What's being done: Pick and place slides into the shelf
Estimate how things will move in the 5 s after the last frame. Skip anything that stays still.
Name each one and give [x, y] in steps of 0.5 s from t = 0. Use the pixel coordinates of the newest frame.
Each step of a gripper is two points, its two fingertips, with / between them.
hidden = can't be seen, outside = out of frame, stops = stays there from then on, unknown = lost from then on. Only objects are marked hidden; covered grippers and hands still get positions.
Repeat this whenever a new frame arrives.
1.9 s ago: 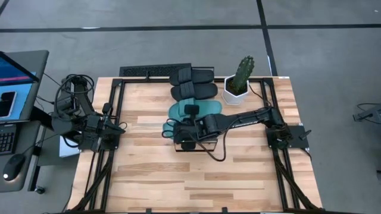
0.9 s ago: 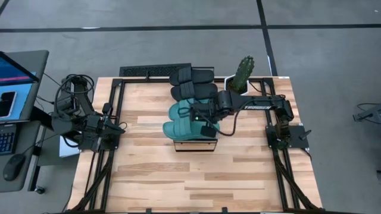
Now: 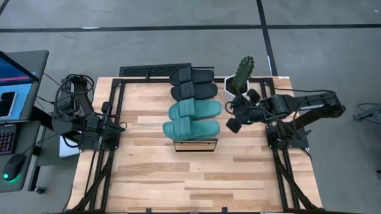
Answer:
robot's right gripper: [230, 108]/[230, 108] [225, 117]/[225, 117] [220, 114]/[220, 114] [218, 109]/[218, 109] [223, 109]/[223, 109] [217, 107]/[217, 107] [196, 137]/[196, 137] [194, 147]/[194, 147] [198, 141]/[198, 141] [201, 136]/[201, 136] [201, 134]/[201, 134]

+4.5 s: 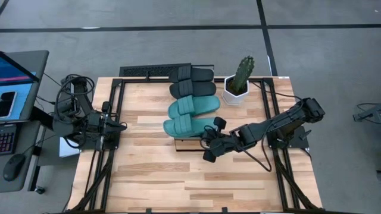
robot's left gripper: [128, 128]/[128, 129] [128, 128]/[128, 128] [128, 130]/[128, 130] [130, 135]/[130, 135] [130, 136]/[130, 136] [130, 135]/[130, 135] [130, 138]/[130, 138] [132, 141]/[132, 141] stops
robot's right gripper: [201, 136]/[201, 136] [201, 134]/[201, 134] [202, 132]/[202, 132] [202, 131]/[202, 131] [188, 144]/[188, 144] [172, 156]/[172, 156] [174, 147]/[174, 147] [175, 140]/[175, 140] [175, 137]/[175, 137] [174, 135]/[174, 135] [173, 133]/[173, 133]

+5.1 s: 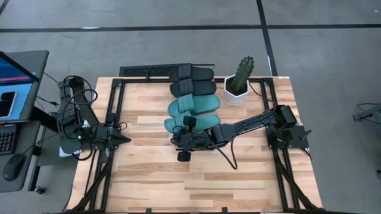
robot's left gripper: [132, 141]/[132, 141] [132, 141]/[132, 141] [136, 127]/[136, 127] [151, 123]/[151, 123] [159, 119]/[159, 119] [167, 122]/[167, 122] [170, 117]/[170, 117] [170, 111]/[170, 111] [165, 100]/[165, 100] [159, 131]/[159, 131] [172, 138]/[172, 138]
robot's right gripper: [173, 135]/[173, 135] [171, 142]/[171, 142] [187, 115]/[187, 115] [207, 113]/[207, 113] [213, 120]/[213, 120] [213, 122]/[213, 122] [213, 123]/[213, 123] stops

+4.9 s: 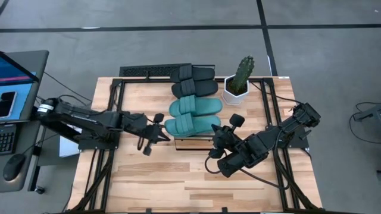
robot's left gripper: [170, 140]/[170, 140] [173, 134]/[173, 134] [173, 129]/[173, 129] [173, 137]/[173, 137] [173, 146]/[173, 146] stops
robot's right gripper: [212, 125]/[212, 125] [212, 126]/[212, 126] [212, 128]/[212, 128] [204, 137]/[204, 137] [189, 142]/[189, 142] [187, 141]/[187, 141] [188, 138]/[188, 138] [188, 137]/[188, 137] [188, 133]/[188, 133] [186, 137]/[186, 137] [185, 126]/[185, 126]

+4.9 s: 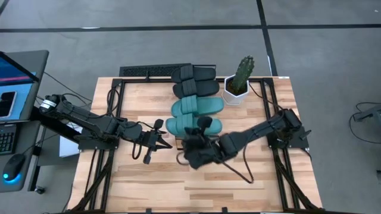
robot's left gripper: [172, 147]/[172, 147] [172, 147]/[172, 147] [174, 140]/[174, 140] [149, 114]/[149, 114] [146, 149]/[146, 149] [154, 159]/[154, 159] [154, 158]/[154, 158] [154, 158]/[154, 158] [156, 152]/[156, 152] [168, 151]/[168, 151] [174, 139]/[174, 139]
robot's right gripper: [185, 128]/[185, 128] [186, 131]/[186, 131] [189, 120]/[189, 120] [217, 111]/[217, 111] [220, 133]/[220, 133] [202, 145]/[202, 145] [200, 138]/[200, 138] [200, 130]/[200, 130] [199, 135]/[199, 135] [204, 147]/[204, 147] [210, 157]/[210, 157]

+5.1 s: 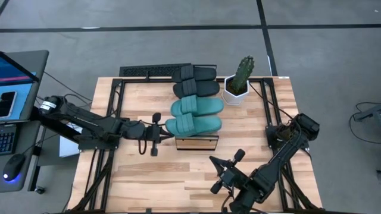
robot's left gripper: [174, 136]/[174, 136] [176, 130]/[176, 130] [178, 132]/[178, 132] [179, 139]/[179, 139] [175, 130]/[175, 130] [175, 129]/[175, 129] [175, 128]/[175, 128] [174, 146]/[174, 146] [177, 146]/[177, 146] [182, 146]/[182, 146] [182, 145]/[182, 145]
robot's right gripper: [210, 157]/[210, 157] [210, 157]/[210, 157] [209, 157]/[209, 157] [207, 147]/[207, 147] [207, 120]/[207, 120] [207, 120]/[207, 120] [206, 122]/[206, 122] [206, 132]/[206, 132] [202, 141]/[202, 141] [202, 136]/[202, 136] [202, 130]/[202, 130]

